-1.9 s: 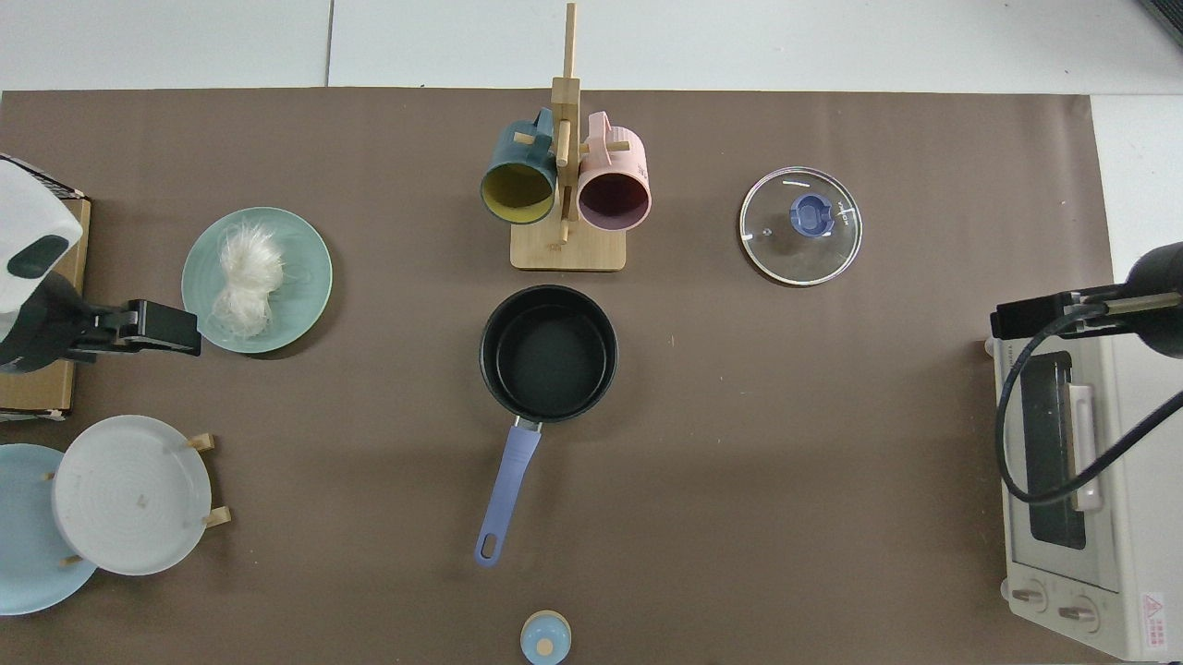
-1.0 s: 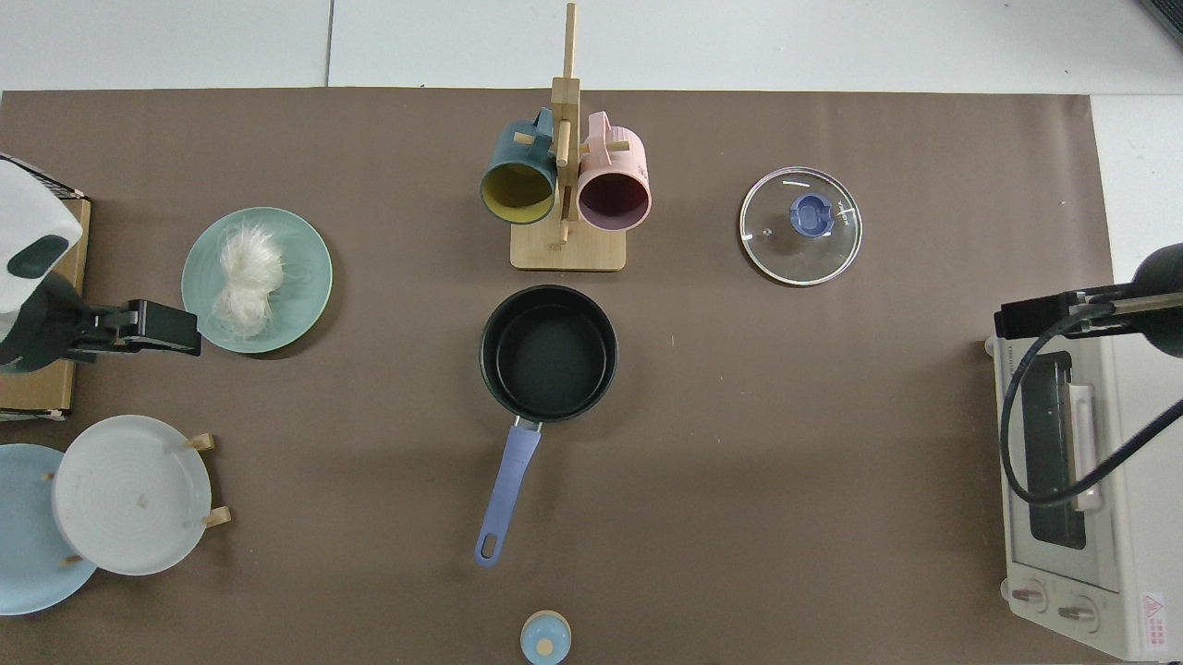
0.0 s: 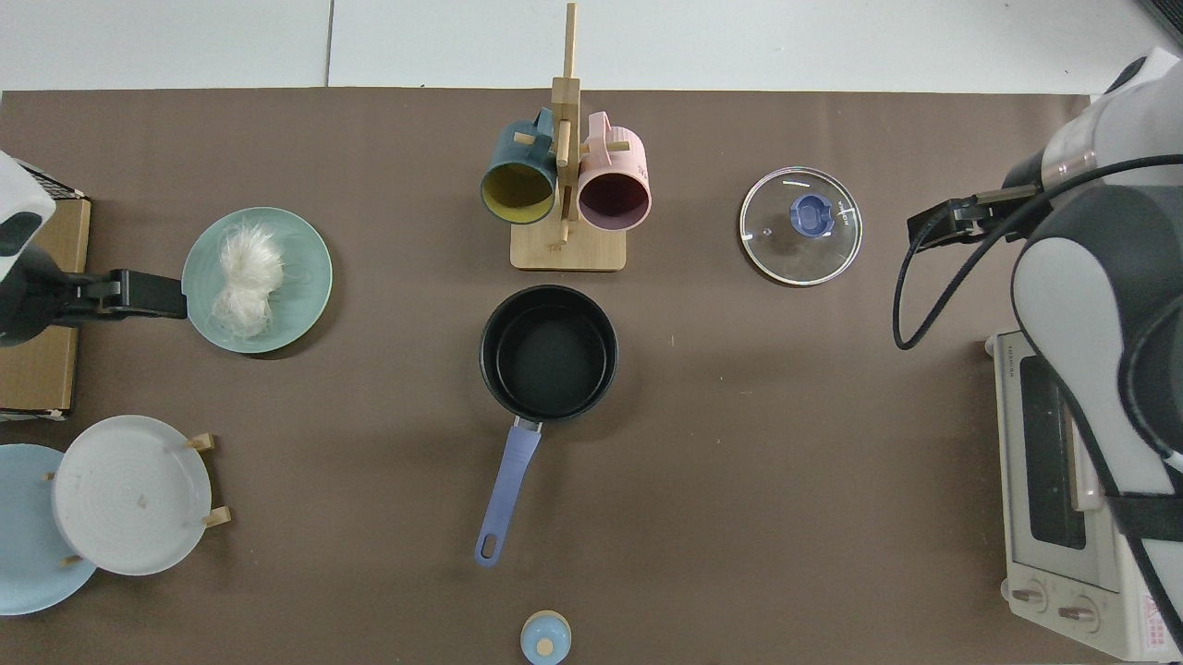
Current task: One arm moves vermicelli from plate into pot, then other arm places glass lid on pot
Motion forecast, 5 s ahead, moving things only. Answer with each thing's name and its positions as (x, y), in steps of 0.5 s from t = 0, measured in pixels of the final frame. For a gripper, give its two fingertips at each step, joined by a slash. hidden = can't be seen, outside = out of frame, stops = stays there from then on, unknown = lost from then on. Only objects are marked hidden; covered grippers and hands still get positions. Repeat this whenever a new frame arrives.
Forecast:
white vermicelli bundle: (248, 281) (248, 281) (248, 281) (248, 281) (248, 282) (248, 278) (293, 289) (417, 348) (519, 390) (543, 389) (560, 383)
glass lid with blue knob: (800, 227) (800, 227) (800, 227) (800, 227) (800, 227) (801, 225) (806, 215) (820, 210) (838, 224) (847, 254) (850, 306)
left gripper: (187, 312)/(183, 286) (187, 250)/(181, 226) (247, 240)/(243, 220) (272, 249)/(270, 228) (286, 255)/(286, 234) (284, 249)/(284, 229) (331, 250)/(328, 226) (462, 291)/(460, 266) (569, 333)/(568, 311) (589, 338)/(587, 317) (597, 341)/(595, 321)
right gripper: (909, 222)/(913, 246) (865, 197)/(869, 219) (807, 198)/(809, 225) (806, 199)/(807, 230) (807, 202)/(807, 232) (810, 204)/(810, 227) (815, 192)/(815, 215) (830, 185)/(830, 210) (849, 198)/(849, 224) (859, 229)/(859, 256) (864, 286)/(864, 314)

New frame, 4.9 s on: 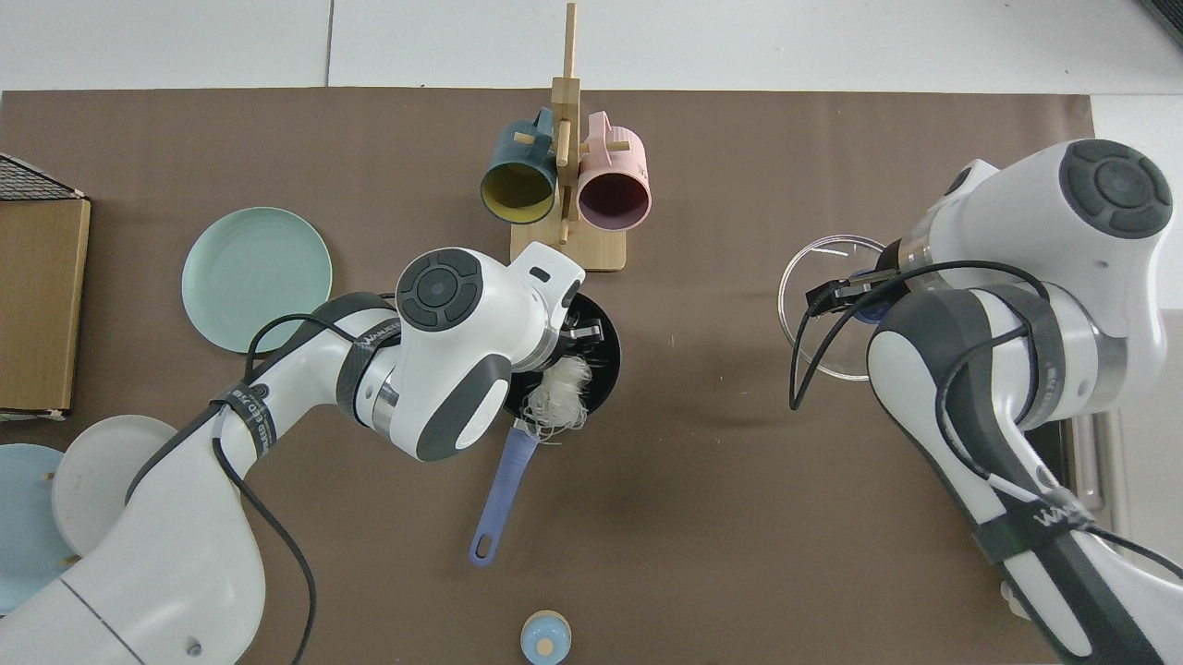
glass lid with blue knob: (850, 307) (847, 305) (771, 329) (638, 368) (590, 373) hidden hidden (551, 351) stops
left gripper: (599, 345)/(597, 327) (591, 325)/(585, 300) (504, 294)/(500, 261) (350, 263)/(352, 226) (285, 266)/(287, 229) (258, 313)/(260, 281) (225, 341)/(225, 310) (196, 350)/(194, 319) (189, 358)/(187, 327) stops
right gripper: (865, 286)/(865, 314) (862, 285)/(862, 313) (781, 311)/(781, 339) (640, 353)/(640, 381) (589, 358)/(589, 385) (564, 342)/(564, 369) (551, 334)/(551, 360) (550, 334)/(550, 360) (549, 333)/(549, 361) (549, 330)/(549, 364) (547, 314)/(547, 355)

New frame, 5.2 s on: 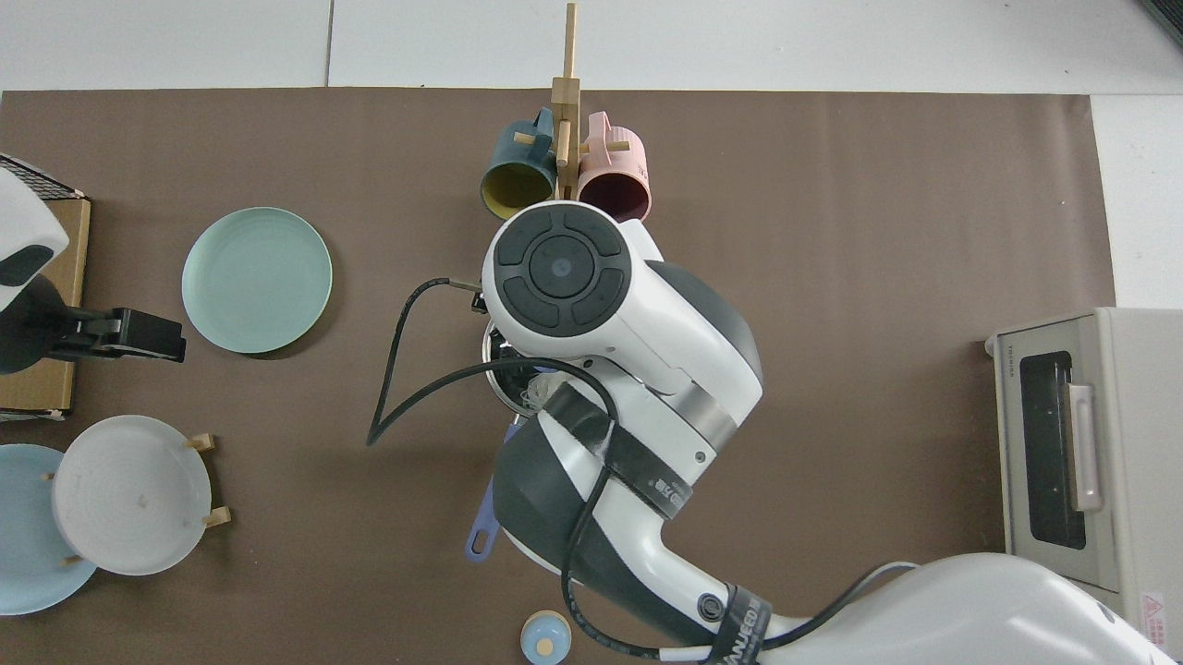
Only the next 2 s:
right gripper: (545, 301)/(545, 344) (655, 213)/(657, 252) (868, 203)/(870, 240) (998, 240)/(992, 276) (1057, 270)/(1046, 305)

